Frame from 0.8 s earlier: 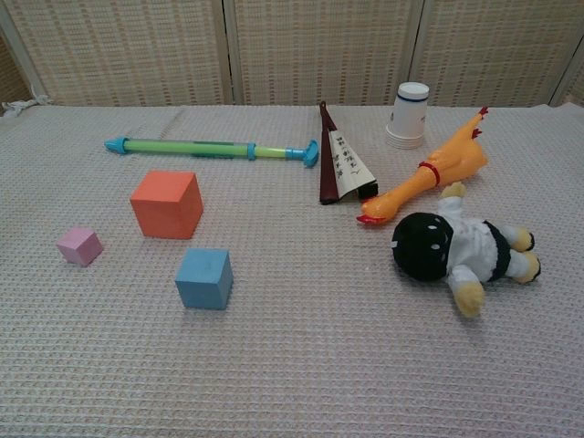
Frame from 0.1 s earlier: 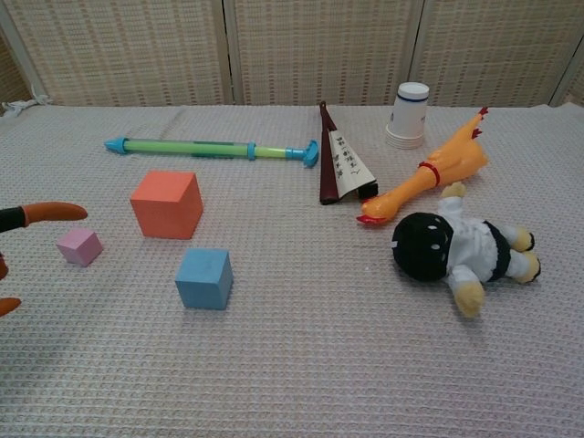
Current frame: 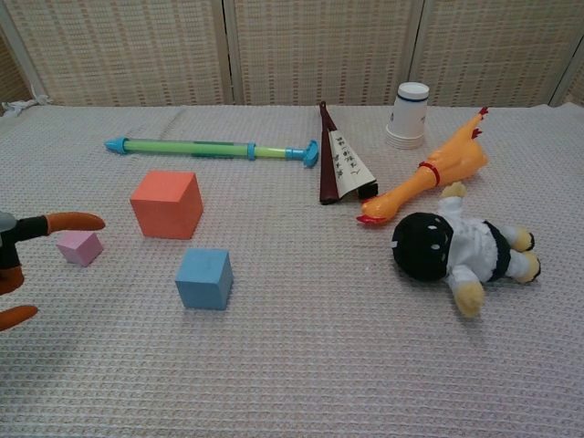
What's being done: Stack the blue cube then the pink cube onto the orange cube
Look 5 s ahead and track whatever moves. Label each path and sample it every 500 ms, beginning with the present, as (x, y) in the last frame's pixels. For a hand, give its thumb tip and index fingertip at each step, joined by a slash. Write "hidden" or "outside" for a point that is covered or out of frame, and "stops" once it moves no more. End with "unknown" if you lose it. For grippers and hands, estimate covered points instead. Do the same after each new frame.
blue cube: (204, 278) (204, 278) (204, 278) (206, 277) (163, 211) (131, 156) (149, 152) (158, 165) (162, 168) stops
left robot hand: (37, 309)/(105, 224) (143, 297)/(193, 223) (193, 304)/(229, 243) (196, 292)/(215, 251) (151, 225)/(171, 184) (119, 168)/(138, 128) (139, 162)/(156, 128) (146, 175)/(164, 141) (151, 178)/(169, 145) (153, 180)/(177, 143) (146, 178)/(175, 130)

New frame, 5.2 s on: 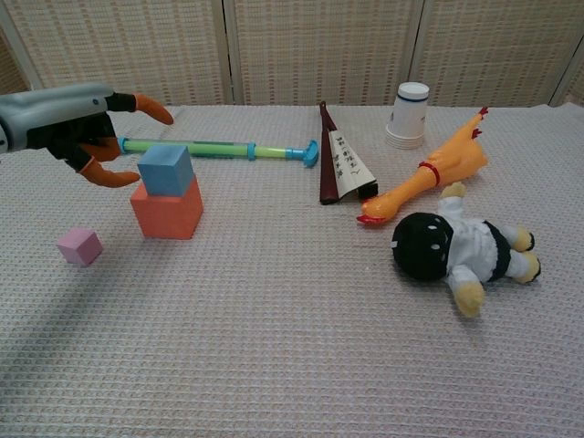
pink cube: (80, 246) (80, 246) (80, 246) (80, 243) (69, 222) (59, 180) (99, 136) (149, 129) (161, 130) (165, 141) (166, 143)
left robot hand: (141, 176)/(172, 123) (74, 254)/(110, 207) (69, 266)/(100, 223) (77, 256)/(97, 227) (71, 232)/(84, 208) (60, 189)/(75, 164) (102, 144)/(116, 120) (155, 136)/(164, 113) (167, 137)/(174, 116) (171, 146)/(178, 125) (170, 145)/(183, 120)

